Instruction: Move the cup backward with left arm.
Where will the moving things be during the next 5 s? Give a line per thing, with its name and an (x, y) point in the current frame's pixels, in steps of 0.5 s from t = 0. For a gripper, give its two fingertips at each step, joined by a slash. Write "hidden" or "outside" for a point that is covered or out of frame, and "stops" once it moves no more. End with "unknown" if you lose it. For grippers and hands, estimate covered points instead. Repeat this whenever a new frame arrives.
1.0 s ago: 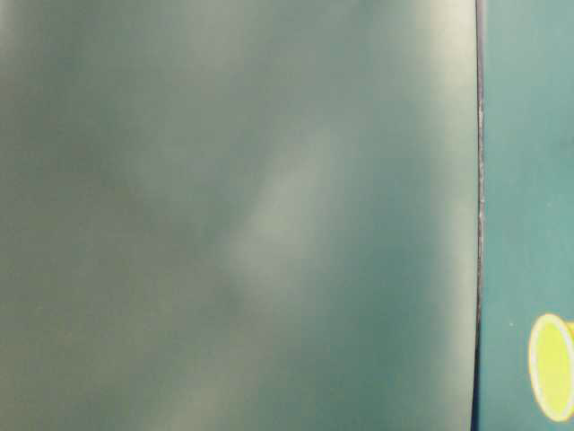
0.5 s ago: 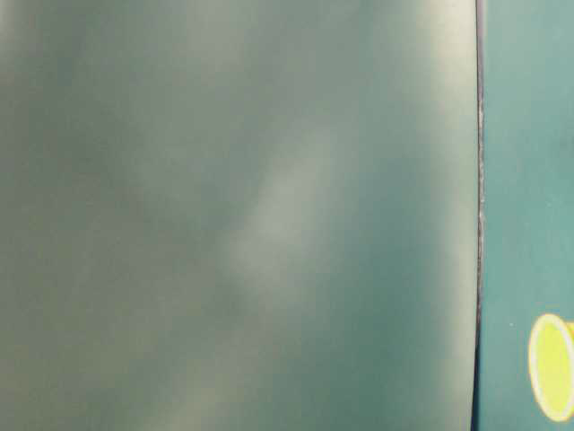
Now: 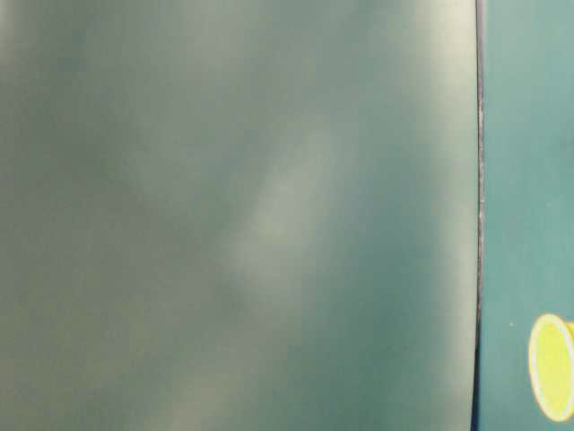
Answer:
yellow-orange plastic cup: (558, 367) (558, 367) (558, 367) (558, 362) (559, 354) (559, 346) (558, 338) (554, 329) (525, 312) (504, 305) (485, 301)
black and white robot gripper: outside (419, 399)/(437, 427) (462, 399)/(487, 423) (505, 391)/(532, 413) (535, 376)/(556, 402) (557, 361)/(572, 388) (552, 342)/(572, 365) (545, 332)/(572, 348) (507, 305)/(542, 300) (489, 297)/(516, 287) (474, 293)/(491, 281)

